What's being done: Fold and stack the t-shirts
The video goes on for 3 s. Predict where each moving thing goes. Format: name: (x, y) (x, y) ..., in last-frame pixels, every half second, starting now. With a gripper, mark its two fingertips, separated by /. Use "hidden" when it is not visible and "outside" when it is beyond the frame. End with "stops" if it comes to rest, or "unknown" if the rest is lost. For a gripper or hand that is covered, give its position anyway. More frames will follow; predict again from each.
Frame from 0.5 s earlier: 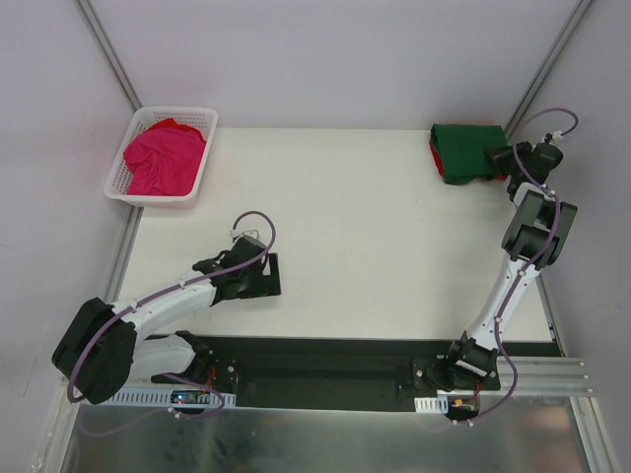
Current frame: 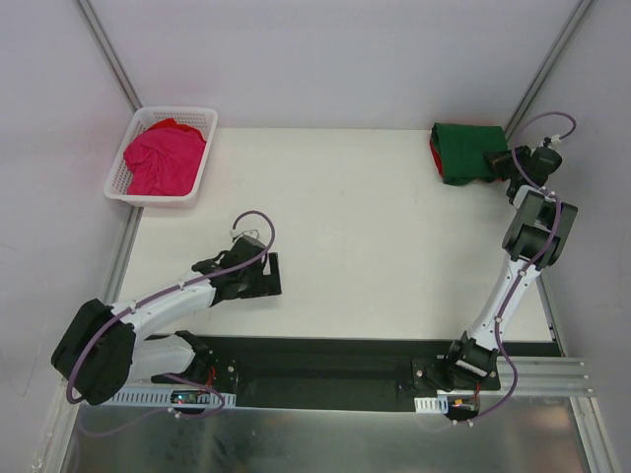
left gripper: (223, 252)/(274, 254) (221, 248)/(273, 247) (218, 245)/(271, 240) (215, 241)/(268, 235) (208, 239)/(264, 235) (203, 241)/(260, 237) (202, 240)/(259, 237)
right gripper: (489, 162)/(485, 155) (492, 162)/(481, 146) (494, 162)/(477, 137) (476, 179)/(479, 164) (432, 215)/(485, 227) (414, 233)/(473, 236) (415, 235)/(473, 238)

